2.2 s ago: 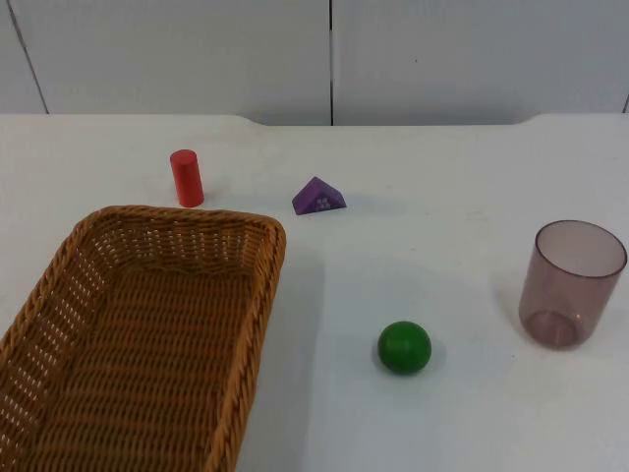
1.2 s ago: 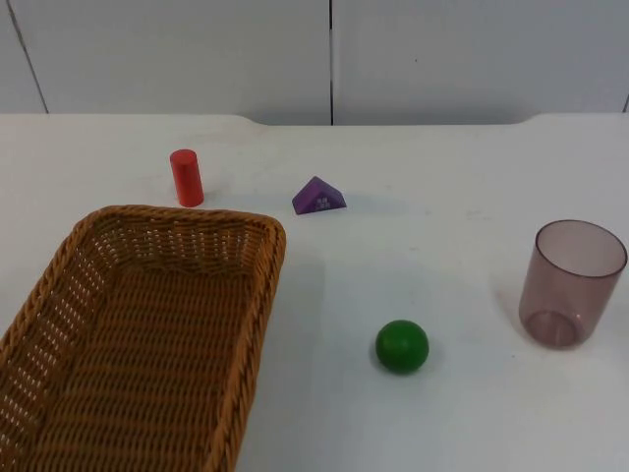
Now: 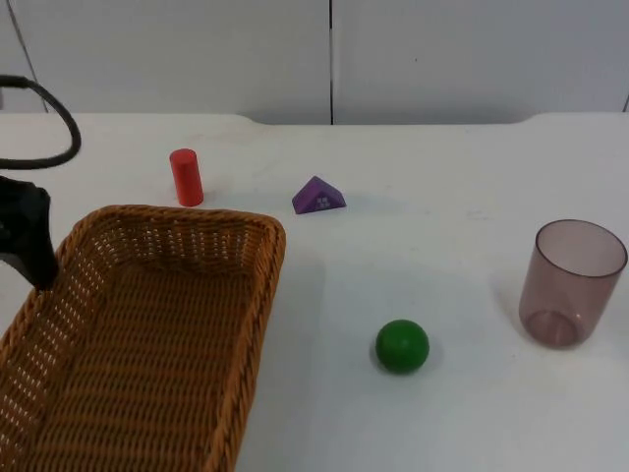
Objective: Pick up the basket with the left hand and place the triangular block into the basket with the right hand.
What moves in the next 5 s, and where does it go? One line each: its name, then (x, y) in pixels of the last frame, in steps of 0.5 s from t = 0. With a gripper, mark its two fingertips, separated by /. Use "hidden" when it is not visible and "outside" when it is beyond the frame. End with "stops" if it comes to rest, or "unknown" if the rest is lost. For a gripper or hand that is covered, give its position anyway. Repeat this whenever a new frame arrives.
brown wicker basket: (136, 349) (134, 349) (134, 342) (132, 305) (130, 275) (136, 300) (140, 315) (141, 316) (142, 317) (137, 318) (132, 318)
left gripper: (47, 288)/(33, 283) (72, 331)/(53, 326) (74, 345)/(55, 340) (54, 298)/(39, 295) (38, 266)/(22, 264) (44, 298)/(28, 296) (47, 318)/(31, 315) (47, 318)/(31, 315) (46, 317)/(31, 314) (42, 317)/(26, 314) (37, 317)/(21, 314)
right gripper: outside outside outside outside outside outside outside (417, 98)/(404, 86) (371, 184)/(361, 172) (342, 212)/(339, 194) (321, 219)/(325, 194)

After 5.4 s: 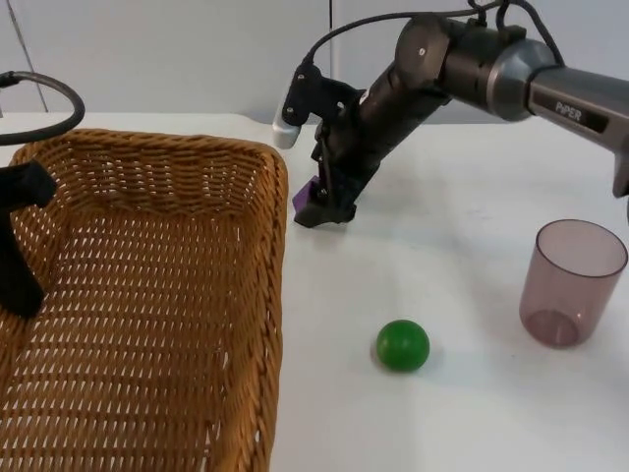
brown wicker basket: (128, 319) (128, 319) (127, 319) (122, 322) (120, 323) (120, 324) (120, 324) (120, 324) (129, 325) (157, 334) (155, 349)
purple triangular block: (318, 197) (316, 200) (346, 94) hidden (441, 2) (431, 22) (275, 101) (192, 218) (190, 281) (217, 288) (216, 314)
left gripper: (32, 317)/(17, 314) (33, 317)/(18, 314) (33, 317)/(17, 314) (27, 320)/(11, 317) (25, 322)/(9, 319) (25, 322)/(9, 319) (25, 322)/(9, 319) (25, 322)/(9, 319) (37, 324)/(21, 321) (76, 336)/(57, 333) (87, 352)/(59, 348)
right gripper: (304, 225)/(313, 195) (310, 217)/(316, 196) (338, 103)/(343, 86) outside outside (421, 31)/(429, 17) (257, 111)/(275, 93) (169, 184)/(197, 165) (170, 77)/(188, 57) outside outside

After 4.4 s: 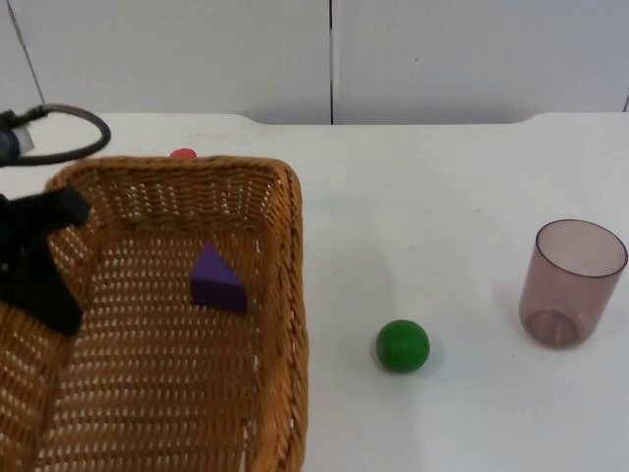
brown wicker basket: (157, 331) (155, 346) (154, 353) stops
purple triangular block: (217, 282) (217, 309) (216, 320) stops
left gripper: (74, 333)/(57, 329) (85, 349)/(58, 345) outside outside outside outside outside outside outside outside outside

